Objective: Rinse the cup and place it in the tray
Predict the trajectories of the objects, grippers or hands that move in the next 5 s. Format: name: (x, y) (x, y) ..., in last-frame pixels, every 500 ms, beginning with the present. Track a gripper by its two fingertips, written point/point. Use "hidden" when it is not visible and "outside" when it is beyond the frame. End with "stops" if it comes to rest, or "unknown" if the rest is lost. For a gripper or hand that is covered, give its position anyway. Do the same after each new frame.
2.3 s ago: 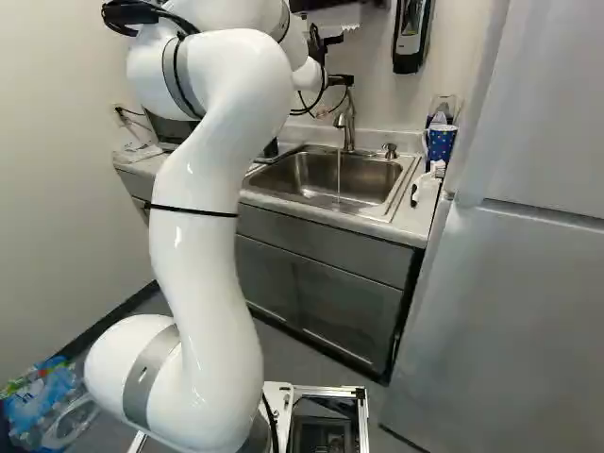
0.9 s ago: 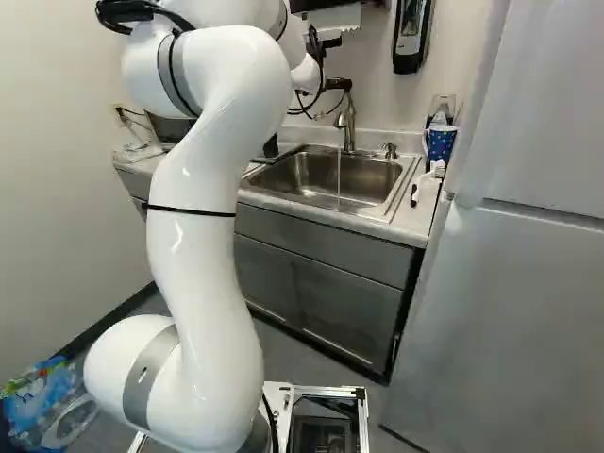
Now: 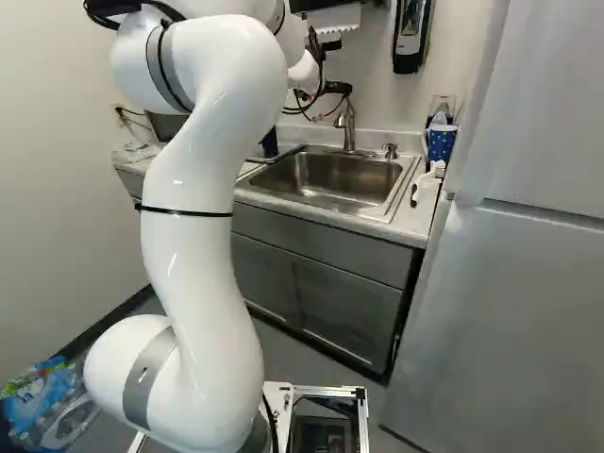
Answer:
metal faucet handle: (348, 98) (348, 98) (348, 98) (348, 98) (348, 98) (348, 98) (348, 98) (349, 98) (352, 98) (358, 99) (366, 100)
black gripper with orange tips: (311, 94)/(347, 93) (310, 93)/(346, 91) (312, 100)/(351, 98) (315, 108)/(355, 105) (318, 115)/(360, 112) (315, 138)/(359, 136) (312, 149)/(357, 149) stops

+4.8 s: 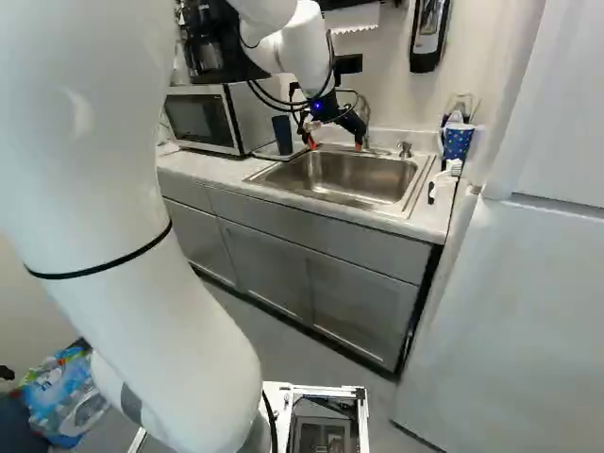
metal faucet handle: (363, 99) (368, 101) hidden hidden hidden hidden hidden hidden hidden hidden (311, 98)
black gripper with orange tips: (313, 149)/(358, 150) (313, 148)/(358, 148) (312, 147)/(358, 149) (312, 148)/(359, 149) (312, 148)/(359, 149) (313, 148)/(358, 149) (310, 148)/(357, 150) (307, 154)/(354, 155) (301, 160)/(346, 162) (292, 170)/(336, 172) (282, 182)/(325, 183)

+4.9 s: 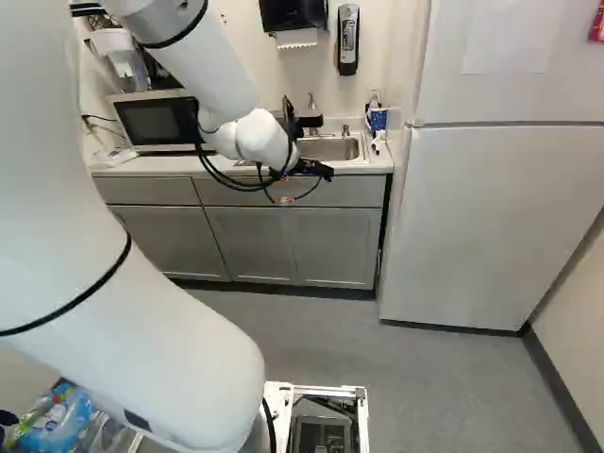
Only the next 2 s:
black gripper with orange tips: (284, 179)/(327, 180) (275, 192)/(318, 193) (265, 204)/(309, 205) (260, 213)/(302, 213) (257, 218)/(299, 218)

